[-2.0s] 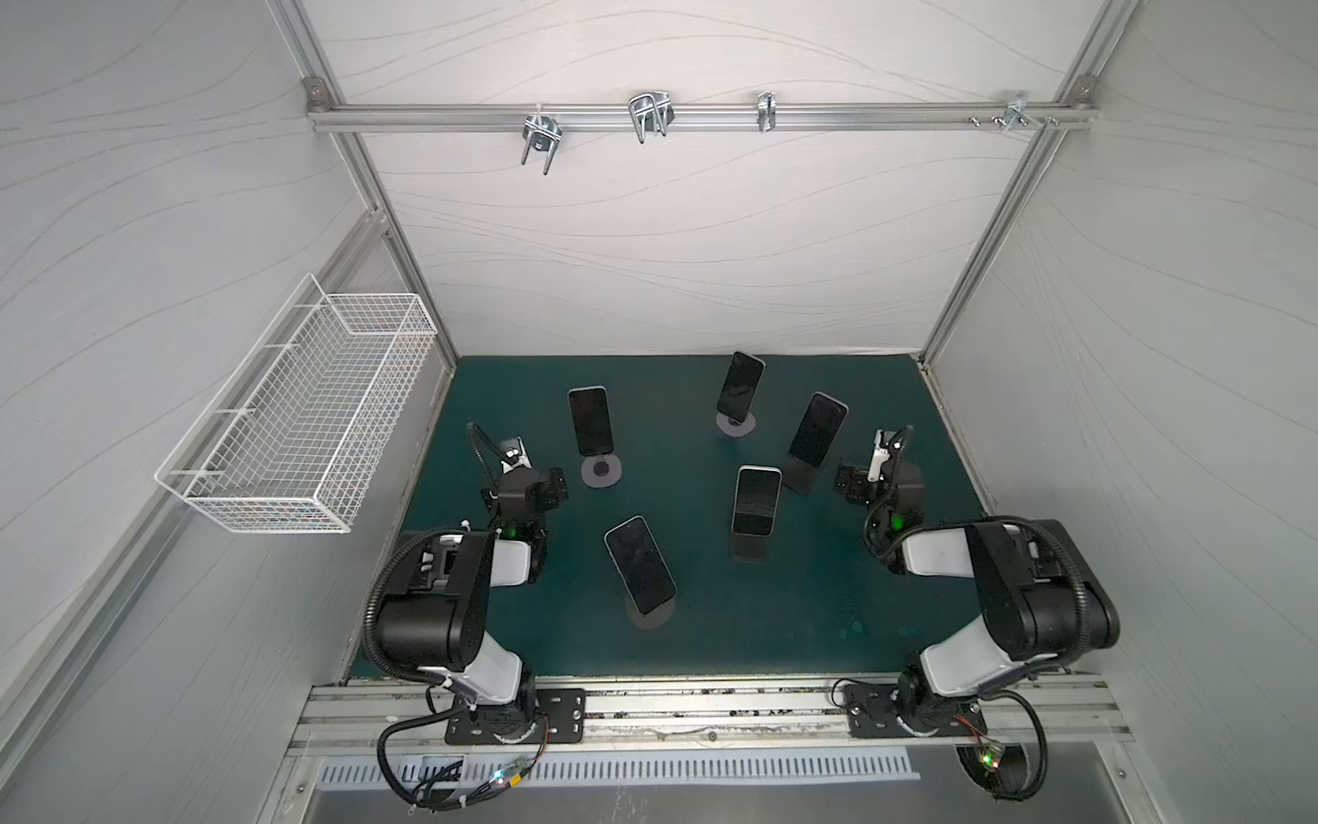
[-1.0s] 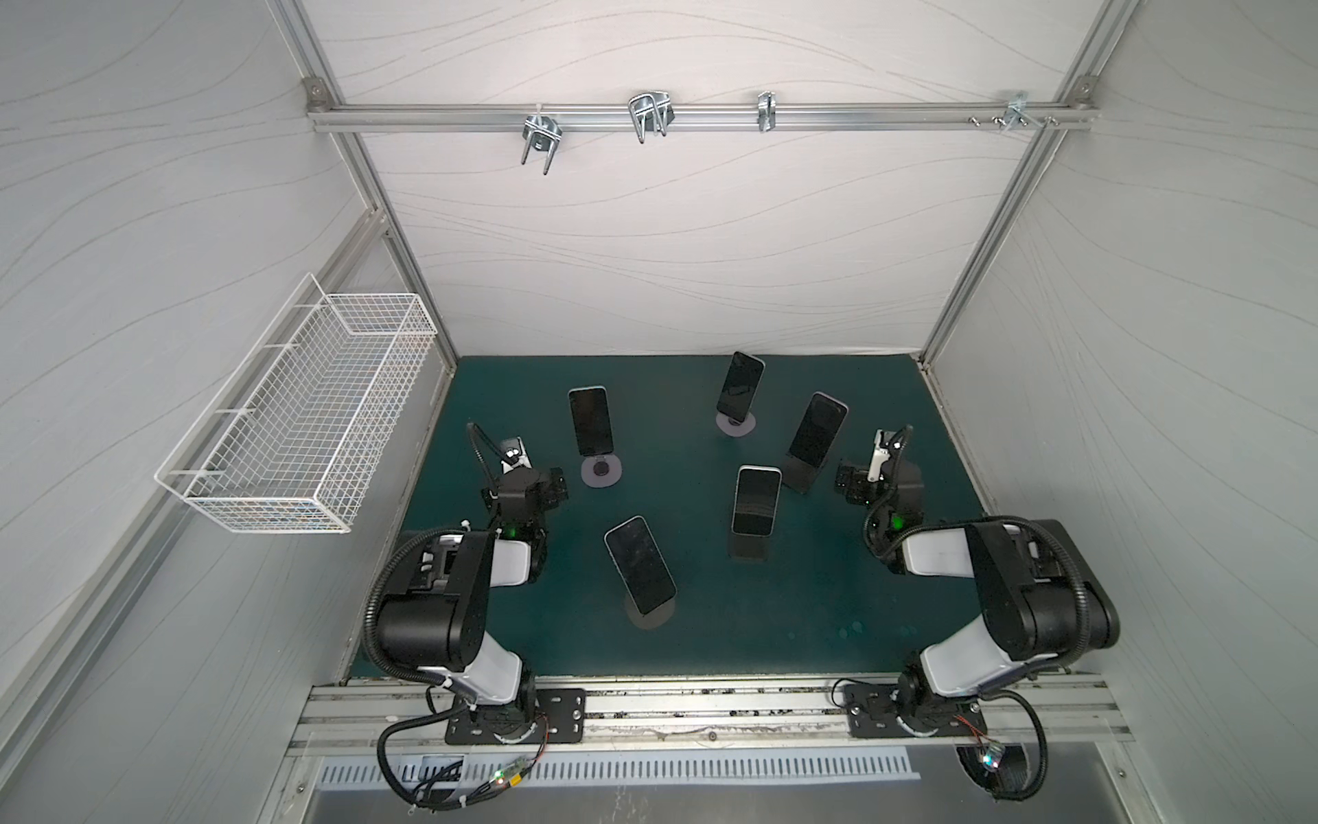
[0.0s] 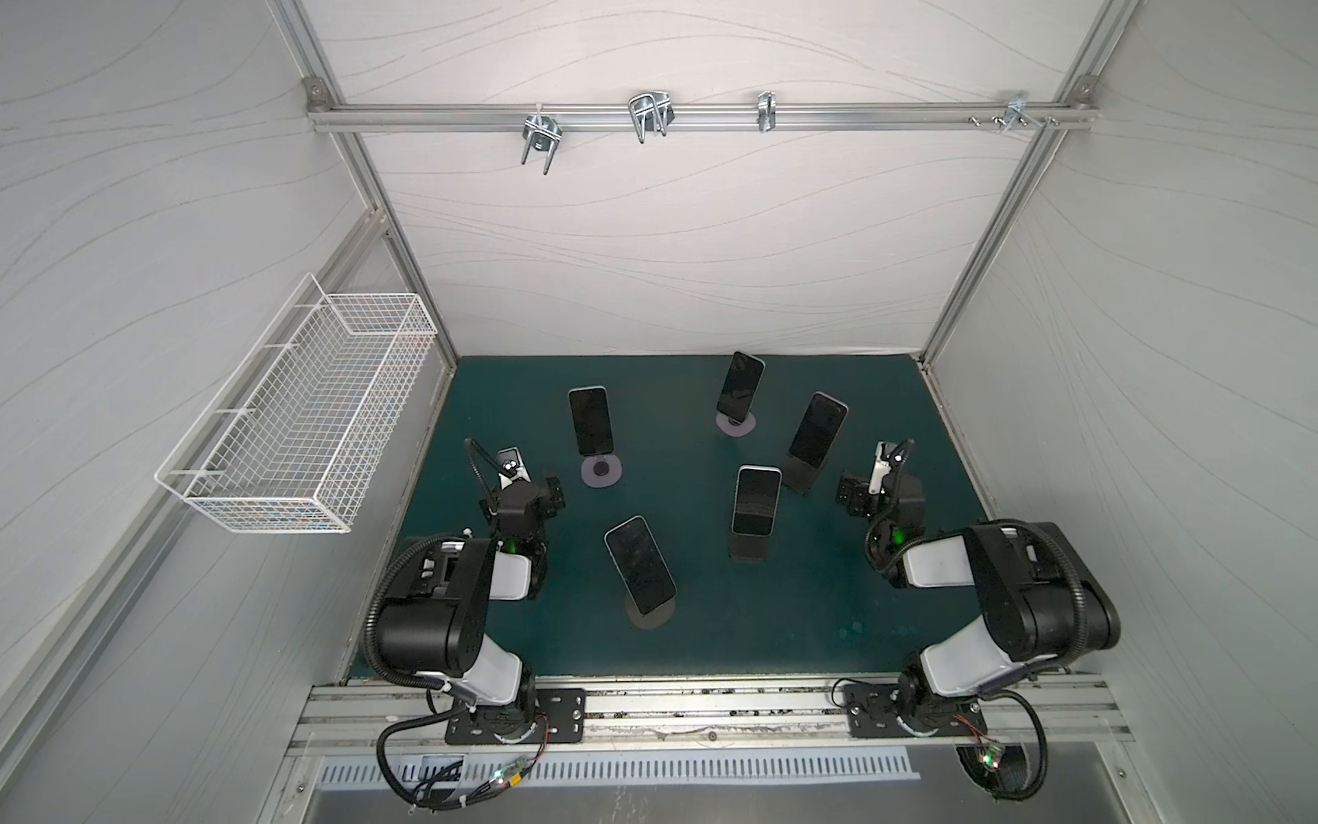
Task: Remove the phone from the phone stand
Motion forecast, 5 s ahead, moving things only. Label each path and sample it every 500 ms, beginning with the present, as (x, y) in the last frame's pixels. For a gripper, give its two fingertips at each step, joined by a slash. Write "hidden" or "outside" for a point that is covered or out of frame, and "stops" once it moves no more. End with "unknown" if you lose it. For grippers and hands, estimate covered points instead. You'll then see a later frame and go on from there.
left gripper: (496, 474)/(552, 474) (484, 459)/(540, 455) (472, 441)/(531, 435) (535, 424)/(585, 427) (616, 449)/(655, 466) (675, 503)/(696, 531) (725, 509)/(737, 542) (737, 474)/(762, 501) (685, 448)/(727, 466) (610, 457)/(658, 471) (561, 465)/(613, 475)
right gripper: (844, 476)/(896, 472) (869, 451)/(920, 451) (883, 431)/(935, 428) (865, 438)/(907, 425) (828, 463)/(851, 445) (791, 501)/(795, 478) (785, 490)/(793, 470) (782, 481)/(794, 459) (784, 482)/(802, 460) (785, 485)/(807, 465) (759, 473)/(778, 452)

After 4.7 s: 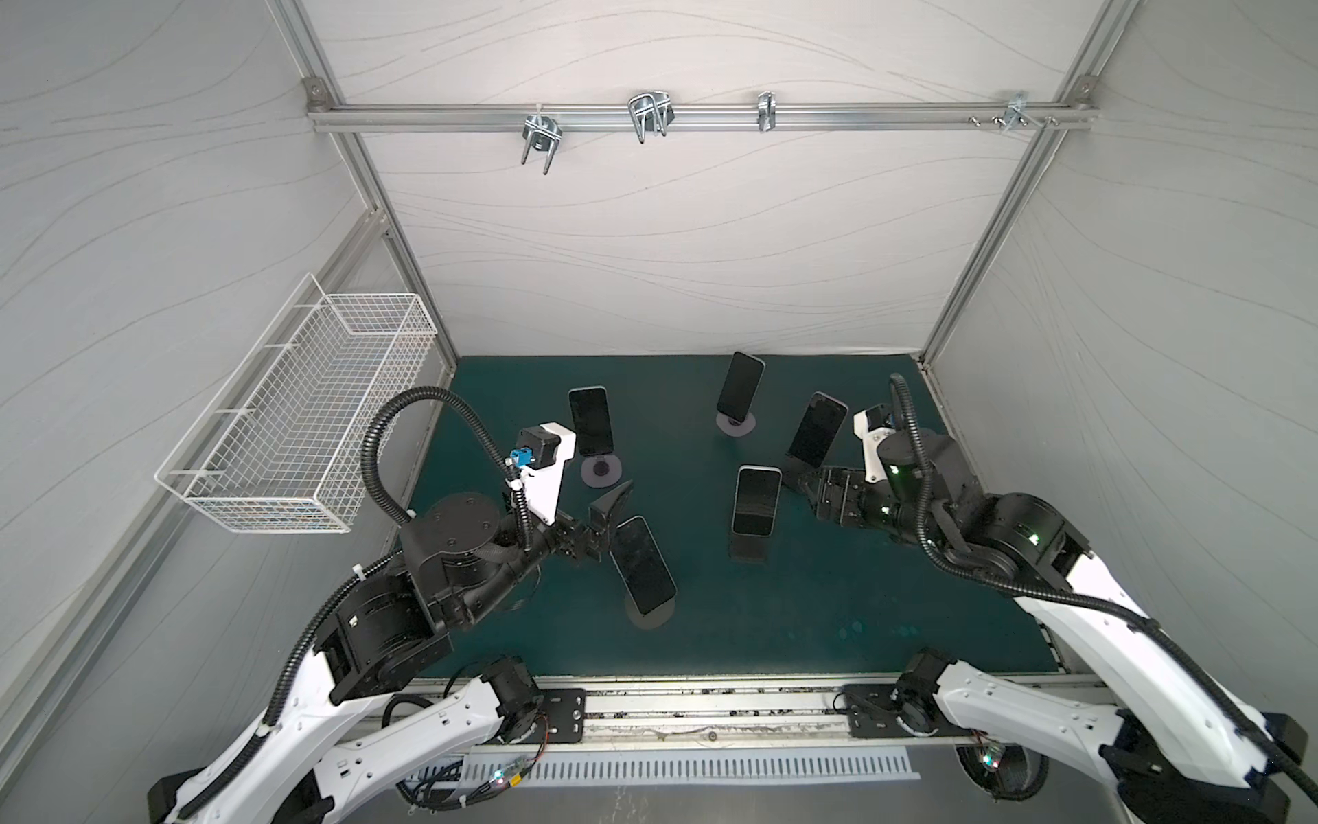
left gripper: (585, 468)/(632, 482) (544, 463)/(601, 470) (504, 458)/(569, 458) (504, 452)/(568, 448) (553, 444)/(606, 440) (572, 437)/(621, 433) (569, 434)/(619, 430) (570, 426)/(619, 422) (572, 416)/(622, 412) stops
right gripper: (785, 486)/(807, 466) (743, 464)/(758, 443) (701, 442)/(709, 421) (681, 430)/(689, 410) (705, 455)/(718, 433) (727, 489)/(740, 466) (727, 490)/(741, 467) (721, 484)/(737, 463) (722, 469)/(738, 448) (700, 467)/(715, 447) (681, 464)/(694, 444)

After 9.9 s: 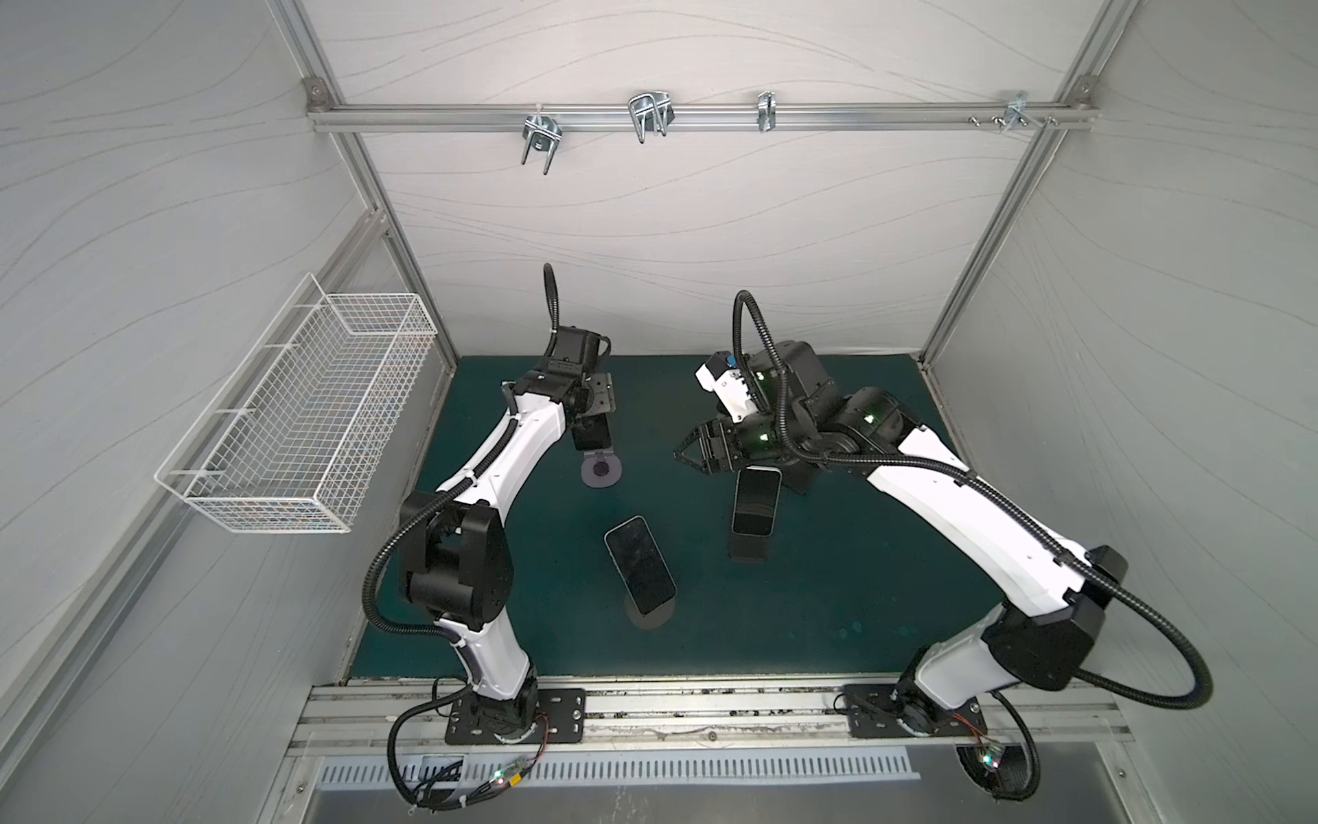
black smartphone: (589, 414) (583, 422) (577, 431) (564, 454) (555, 481) (551, 503) (547, 507) (550, 507) (553, 510) (559, 517) (563, 522)
left gripper: (568, 400)/(607, 398) (562, 408)/(601, 405) (556, 416)/(595, 412) (543, 439)/(585, 435) (533, 463)/(576, 458) (528, 485)/(571, 479) (524, 488)/(567, 482) (528, 488)/(571, 482) (530, 490)/(573, 485) (536, 496)/(578, 492) (541, 498)/(581, 494)
right gripper: (673, 453)/(686, 433) (667, 467)/(680, 445) (661, 480)/(673, 457) (666, 497)/(678, 474) (667, 517)/(679, 494) (666, 525)/(678, 503) (667, 525)/(680, 503) (668, 526)/(680, 503) (669, 530)/(680, 507) stops

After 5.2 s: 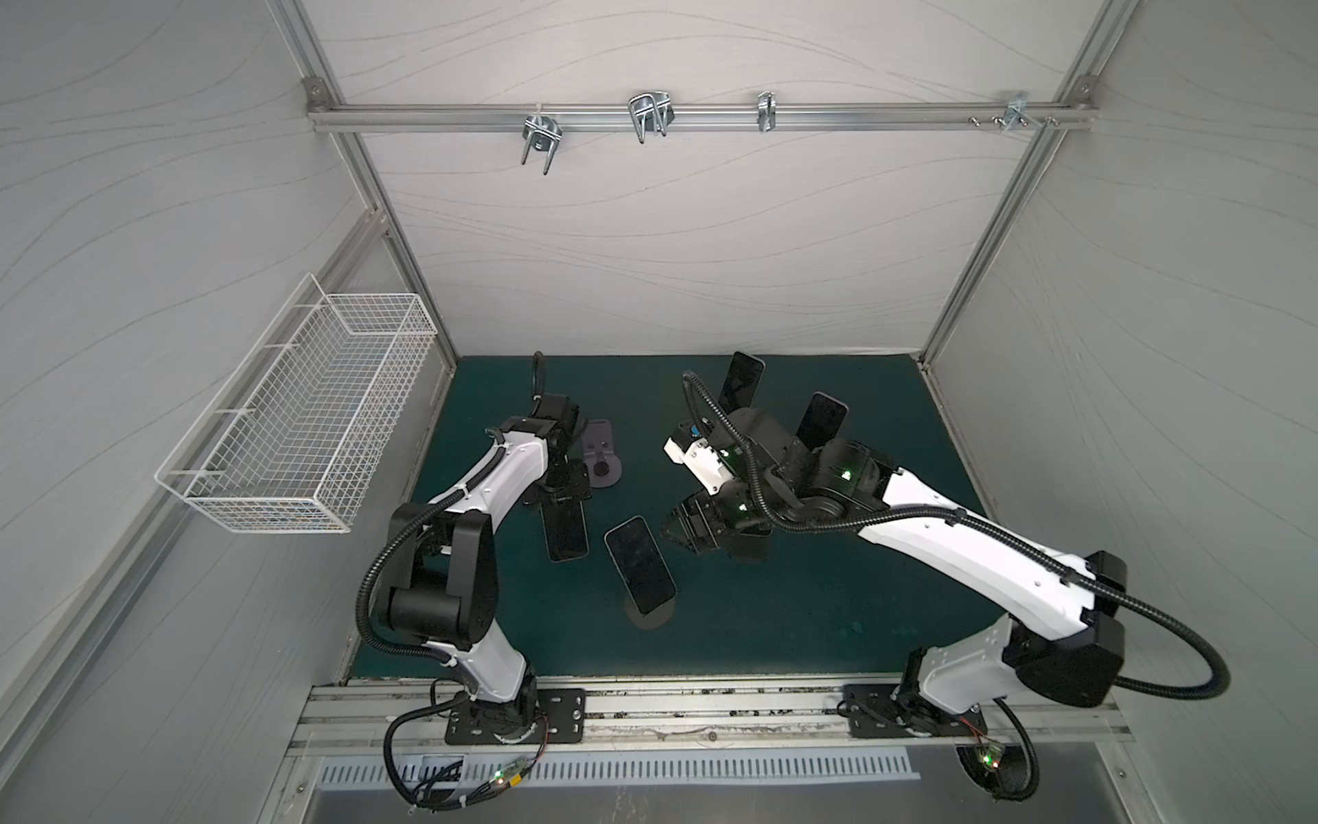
left gripper: (542, 499)/(581, 494) (540, 498)/(579, 494) (538, 497)/(577, 494) (537, 496)/(577, 494) (537, 496)/(577, 494) (537, 496)/(577, 494) (536, 496)/(579, 494) (533, 496)/(583, 493) (527, 495)/(584, 490) (524, 482)/(581, 478) (520, 466)/(576, 462)

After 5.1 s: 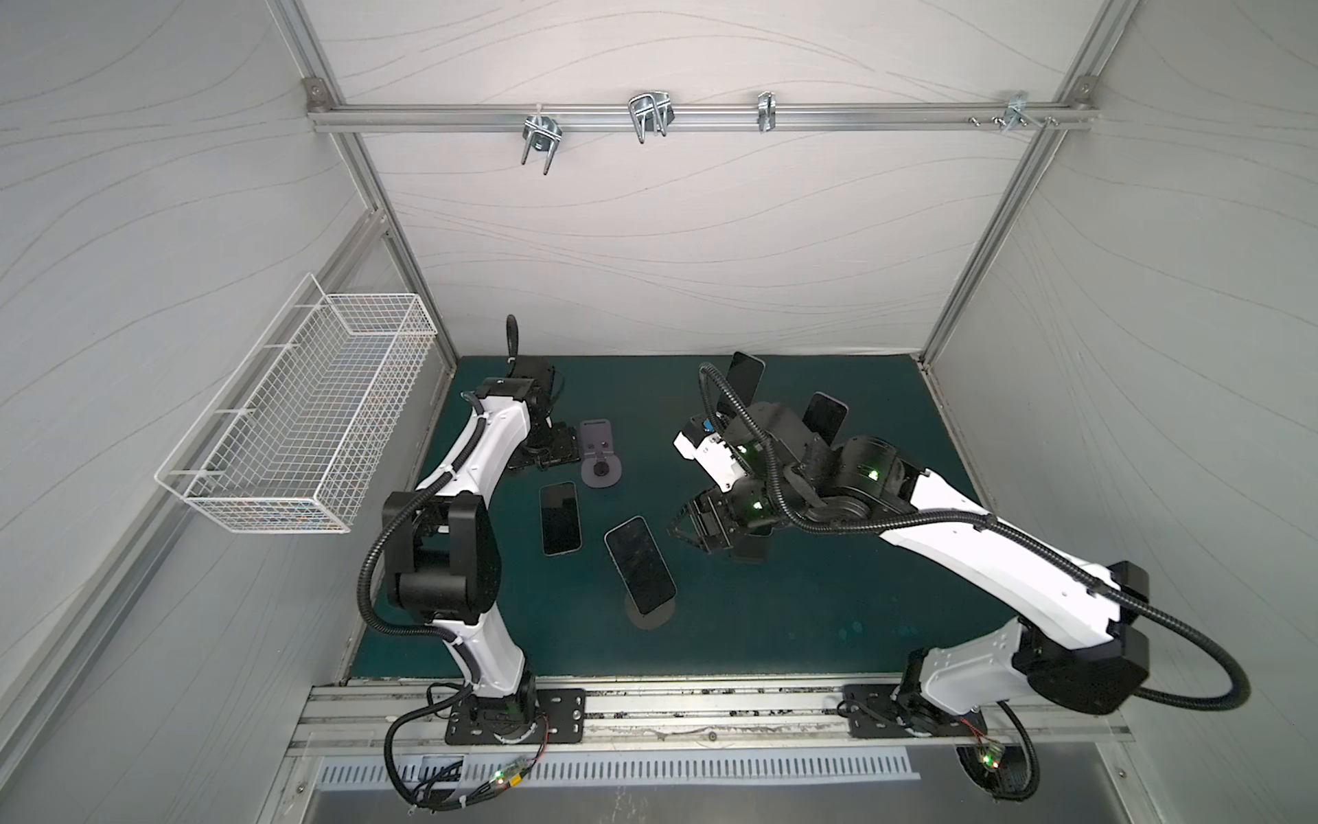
left gripper: (519, 463)/(575, 459) (523, 482)/(574, 475) (526, 500)/(573, 490) (554, 536)/(572, 494) (564, 556)/(569, 514) (575, 577)/(566, 534) (580, 588)/(567, 545) stops
right gripper: (673, 534)/(684, 511) (671, 570)/(678, 545) (668, 606)/(673, 578) (671, 621)/(672, 592) (658, 616)/(666, 589) (645, 612)/(659, 585) (637, 604)/(662, 581) (631, 597)/(669, 578) (625, 595)/(669, 575) stops

